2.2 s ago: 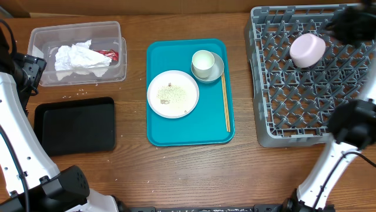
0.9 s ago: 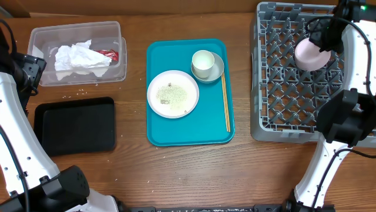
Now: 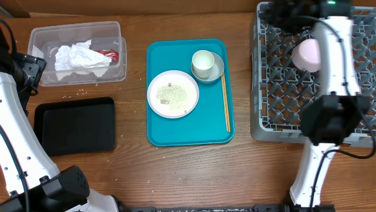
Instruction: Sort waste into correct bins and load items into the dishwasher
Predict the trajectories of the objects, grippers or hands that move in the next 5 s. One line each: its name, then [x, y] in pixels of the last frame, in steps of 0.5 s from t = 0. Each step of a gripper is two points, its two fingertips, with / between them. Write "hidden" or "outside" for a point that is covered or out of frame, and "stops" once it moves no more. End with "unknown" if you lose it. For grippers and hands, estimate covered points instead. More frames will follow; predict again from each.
white cup: [203, 63] [203, 63] [203, 63] [203, 63] [204, 64] [204, 65] [271, 28] [308, 54] [308, 72] [298, 75] [297, 73]
robot's right gripper: [249, 19]/[264, 23] [178, 59]/[192, 51] [192, 61]/[204, 57] [191, 67]/[198, 65] [194, 71]/[198, 69] [196, 62]/[196, 62] [265, 24]/[265, 24] [321, 53]/[321, 53] [316, 61]/[316, 61] [305, 68]/[305, 68] [306, 66]/[306, 66]

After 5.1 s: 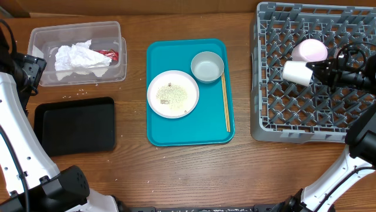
white cup: [297, 73] [295, 74] [291, 72] [291, 72] [295, 74] [303, 78] [307, 80] stops
robot's right gripper: [306, 66]/[306, 66] [305, 65]/[304, 67] [310, 71]/[310, 73] [324, 45]/[331, 52] [280, 61]/[294, 61] [290, 64]/[306, 65] [298, 65]/[312, 68] [310, 71]/[313, 72] stops

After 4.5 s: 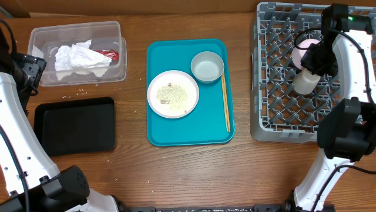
grey bowl: [207, 67] [207, 67] [207, 67] [207, 67] [207, 67] [207, 67] [207, 67] [207, 67] [207, 67] [208, 69] [244, 39]
robot's right gripper: [313, 73]/[313, 73] [311, 73]/[311, 73] [312, 73]/[313, 74] [314, 74]/[314, 74] [280, 25]/[298, 32] [209, 29]/[232, 26] [190, 49]/[203, 49] [184, 63]/[196, 64] [189, 68]/[198, 69] [193, 70]/[193, 70] [227, 32]/[227, 32]

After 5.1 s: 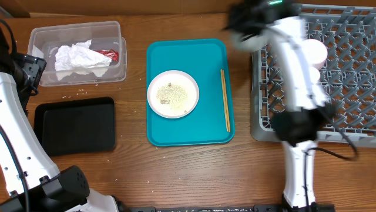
grey bowl: [250, 34] [332, 40] [334, 52] [340, 64] [344, 73] [342, 78] [343, 80] [344, 83] stops
robot's right gripper: [242, 23]/[242, 23] [341, 29]/[341, 29] [348, 42]/[348, 42] [351, 53]/[351, 53] [356, 67]/[355, 77] outside [346, 67]/[346, 67] [364, 91]/[365, 91] [286, 31]/[296, 35] [198, 61]/[217, 58] [207, 40]/[236, 39]

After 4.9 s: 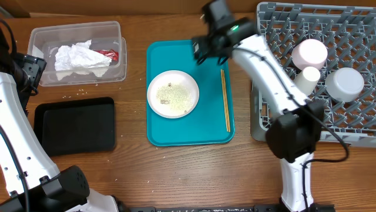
robot's left gripper: [23, 110]/[36, 75] [23, 110]/[36, 75] [31, 105]/[43, 70] [126, 63]/[151, 42] [186, 79]/[209, 80] [187, 96]/[201, 99] [194, 103]/[207, 107] [193, 101]/[204, 105] [192, 108]/[199, 110] [195, 107]/[195, 107] [193, 101]/[193, 101]
robot's right gripper: [198, 51]/[226, 48] [308, 11]/[336, 28] [330, 14]/[355, 35] stops

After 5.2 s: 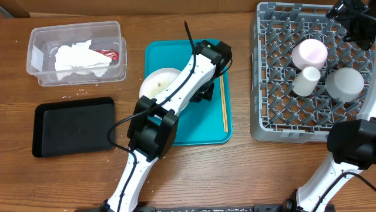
pale pink plate: [165, 92] [152, 85] [117, 84] [81, 79] [84, 94] [85, 99] [86, 104] [88, 105] [91, 106] [97, 103] [90, 100]
rice and food scraps: [166, 95] [154, 90] [121, 87] [84, 86] [88, 102] [90, 108] [93, 114] [91, 118] [91, 122] [93, 125] [90, 127]
robot's left gripper: [189, 99]/[189, 99] [179, 93]/[179, 93] [148, 83]/[148, 83] [111, 70]/[111, 70] [111, 80]/[111, 80] [107, 87]/[107, 87] [109, 86]/[109, 86] [105, 86]/[105, 86] [101, 83]/[101, 83] [102, 79]/[102, 79] [91, 77]/[91, 76]

